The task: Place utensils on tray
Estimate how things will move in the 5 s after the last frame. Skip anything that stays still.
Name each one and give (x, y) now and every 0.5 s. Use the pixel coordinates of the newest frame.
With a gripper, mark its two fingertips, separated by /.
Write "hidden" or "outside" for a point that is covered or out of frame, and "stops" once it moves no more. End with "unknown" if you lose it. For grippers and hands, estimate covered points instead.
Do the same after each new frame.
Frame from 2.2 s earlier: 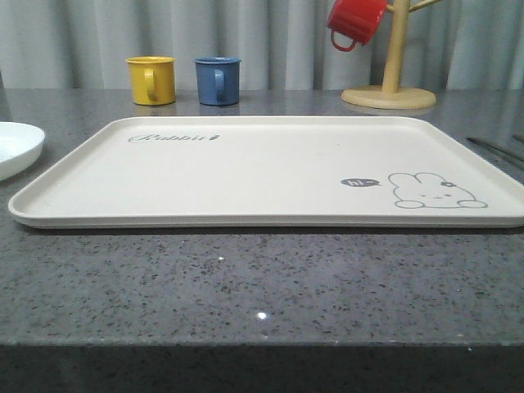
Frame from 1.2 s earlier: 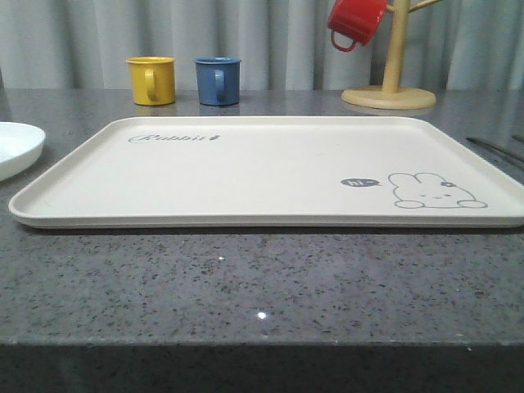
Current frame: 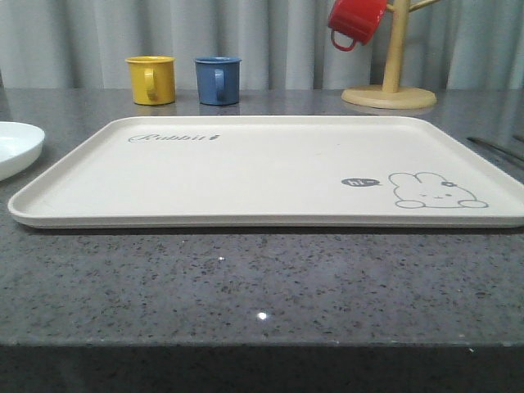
white plate: (16, 150) (16, 150) (16, 150) (16, 150) (16, 150) (14, 139) (17, 103) (70, 32) (180, 112) (187, 147) (187, 160)
left gripper: outside outside outside (0, 123)/(3, 128) (0, 166)/(6, 183) (0, 155)/(3, 171) (0, 135)/(0, 146) outside (214, 107)/(236, 118) (225, 146)/(251, 160) (222, 133)/(258, 144)

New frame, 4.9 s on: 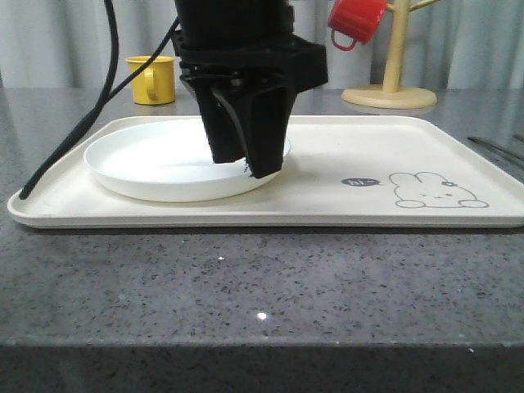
metal fork: (501, 150) (501, 150) (501, 150) (501, 150) (501, 150) (501, 150) (501, 150) (501, 150) (501, 150) (501, 150) (502, 138)
left gripper: (228, 161)/(265, 176) (201, 35)/(235, 35) outside outside outside outside outside outside outside outside outside

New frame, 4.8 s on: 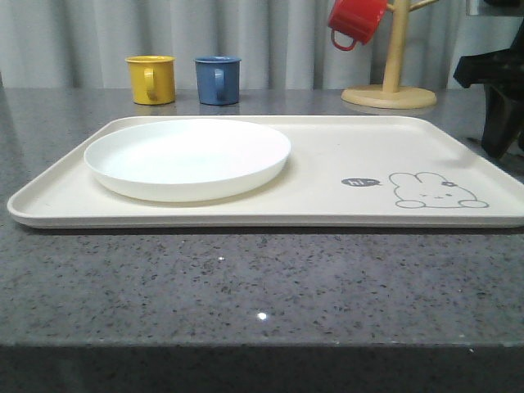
metal fork: (501, 150) (504, 123) (461, 104) (380, 123) (358, 160) stops
right gripper: (493, 156)/(522, 156) (509, 134)/(522, 135) (458, 111)/(466, 112) (357, 119)/(369, 119) (339, 155)/(351, 154) (330, 132)/(355, 132) (375, 74)/(420, 74) (454, 43)/(499, 43) outside (522, 88)/(522, 90) outside

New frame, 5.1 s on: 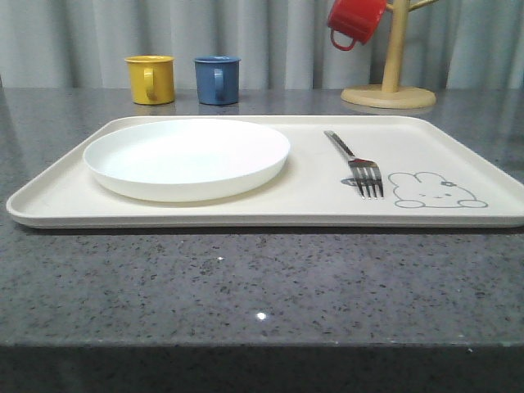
pair of metal chopsticks: hidden (438, 92) (413, 137) (407, 160) (406, 163) stops
right gripper: outside (426, 89)/(442, 91) (400, 135)/(416, 137) (395, 159)/(412, 160) (394, 163)/(411, 164) outside outside outside outside outside outside

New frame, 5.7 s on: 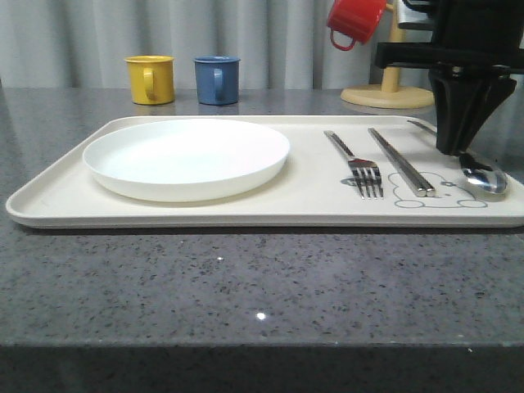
right gripper: (445, 152)/(458, 153) (441, 136)/(462, 137) (439, 123)/(466, 124) outside outside outside outside outside outside outside outside

